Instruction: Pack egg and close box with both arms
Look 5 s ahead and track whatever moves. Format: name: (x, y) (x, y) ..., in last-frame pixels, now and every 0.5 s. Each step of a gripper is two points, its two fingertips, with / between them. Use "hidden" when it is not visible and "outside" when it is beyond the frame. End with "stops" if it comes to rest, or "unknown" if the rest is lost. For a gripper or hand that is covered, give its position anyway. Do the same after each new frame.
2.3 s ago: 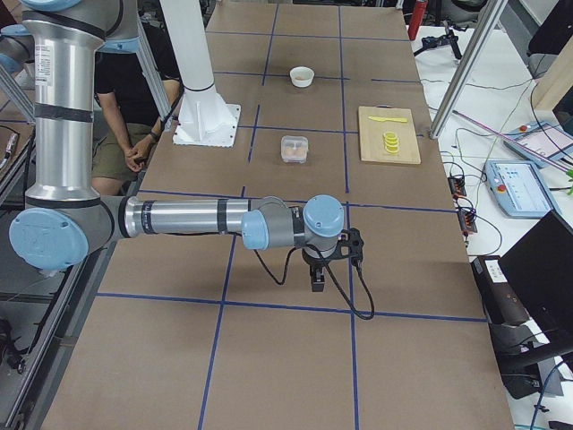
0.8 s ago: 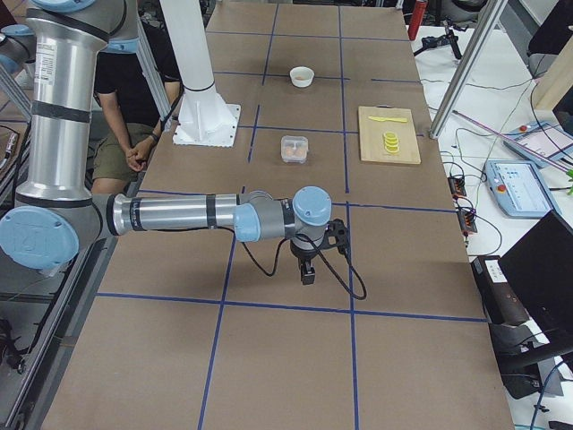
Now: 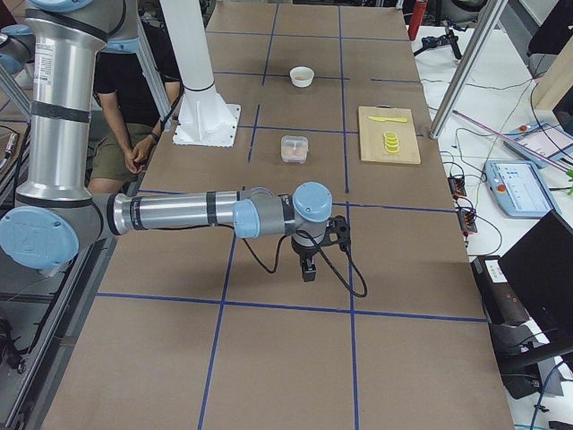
robot's left gripper: outside/(319, 4) outside/(323, 2) outside/(324, 8) (320, 37)/(313, 43) (311, 58)/(303, 61) (306, 68)/(300, 71) (302, 74)/(297, 77) (299, 79)/(294, 81) stops

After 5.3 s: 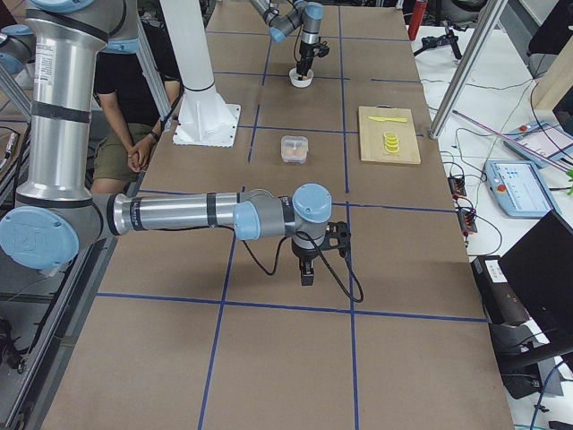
brown egg: (302, 79) (302, 77) (303, 75) (304, 75) (304, 90) (302, 98) (299, 108) (296, 124) (293, 137) (290, 143) (290, 144)
robot's left gripper: (301, 81)/(297, 83) (301, 80)/(297, 83) (300, 73)/(296, 76) (303, 73)/(298, 76) (303, 91)/(299, 93) (299, 100)/(296, 102) (297, 120)/(294, 122) (296, 132)/(293, 135) (292, 135)/(289, 137) (292, 134)/(288, 138) (295, 131)/(290, 136)
robot's right gripper: (302, 251)/(305, 280) (303, 251)/(305, 280) (303, 251)/(305, 279) (303, 251)/(305, 279) (303, 251)/(305, 280) (303, 250)/(305, 279) (302, 248)/(305, 277) (302, 244)/(304, 273) (302, 244)/(304, 273) (302, 244)/(304, 273) (303, 235)/(304, 263)

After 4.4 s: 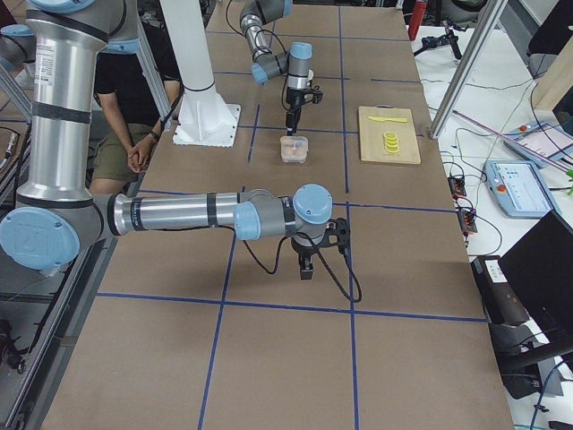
robot's left gripper: (292, 135)/(288, 138) (294, 132)/(288, 137) (302, 120)/(296, 124) (315, 98)/(308, 102) (326, 83)/(318, 86) (337, 61)/(330, 66) (345, 28)/(336, 36) outside/(337, 9) outside outside outside
robot's right gripper: (302, 244)/(304, 273) (301, 241)/(303, 269) (306, 205)/(304, 230) (300, 145)/(295, 164) (300, 103)/(293, 121) (313, 109)/(305, 127) (325, 154)/(321, 175) (322, 207)/(324, 233) (315, 227)/(317, 256) (315, 235)/(317, 263) (316, 234)/(318, 262)

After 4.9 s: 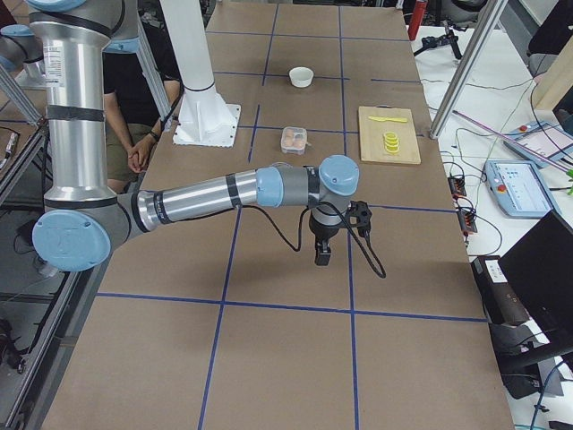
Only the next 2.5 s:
robot's right gripper: (316, 233)/(318, 261) (316, 248)/(318, 277) (309, 257)/(310, 287) (307, 261)/(306, 291) stops

